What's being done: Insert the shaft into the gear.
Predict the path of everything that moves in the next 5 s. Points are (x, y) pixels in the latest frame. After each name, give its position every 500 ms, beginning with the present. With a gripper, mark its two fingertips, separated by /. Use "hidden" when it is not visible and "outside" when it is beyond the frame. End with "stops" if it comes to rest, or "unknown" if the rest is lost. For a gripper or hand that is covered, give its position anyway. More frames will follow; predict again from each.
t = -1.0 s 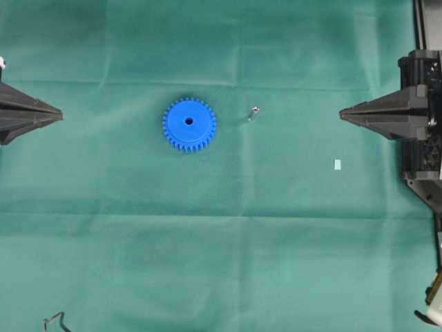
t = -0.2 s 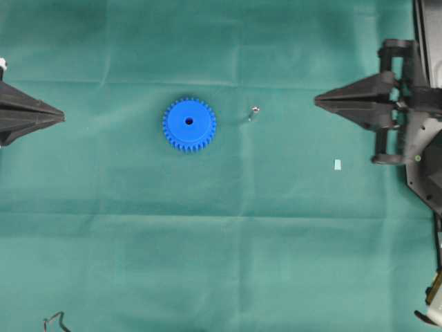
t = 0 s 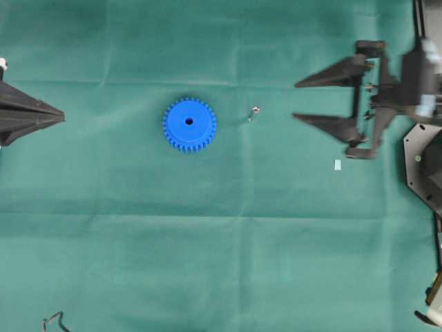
small metal shaft: (254, 113) (254, 113) (254, 113) (254, 112) (255, 107) (245, 103) (215, 110) (192, 108) (189, 114) (189, 117) (189, 119)
robot's right gripper: (298, 121)/(303, 81) (262, 125)/(271, 88) (255, 125)/(265, 90) (255, 120)/(262, 98) (257, 113)/(260, 106) (262, 102)/(265, 95) (218, 113)/(219, 105) (189, 111)/(191, 102) (191, 120)/(192, 113) stops

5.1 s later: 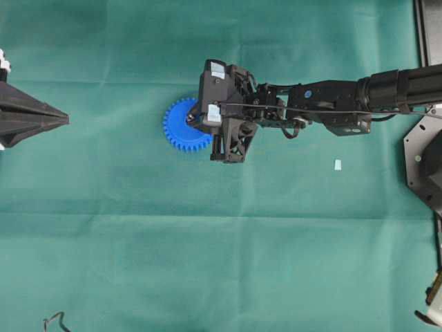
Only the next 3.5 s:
robot's right gripper: (192, 123)/(194, 115) (186, 135)/(196, 96) (183, 131)/(192, 93) (193, 113)/(203, 69) (258, 112)/(266, 66) (302, 119)/(308, 72) (302, 119)/(308, 73) (299, 121)/(305, 75)

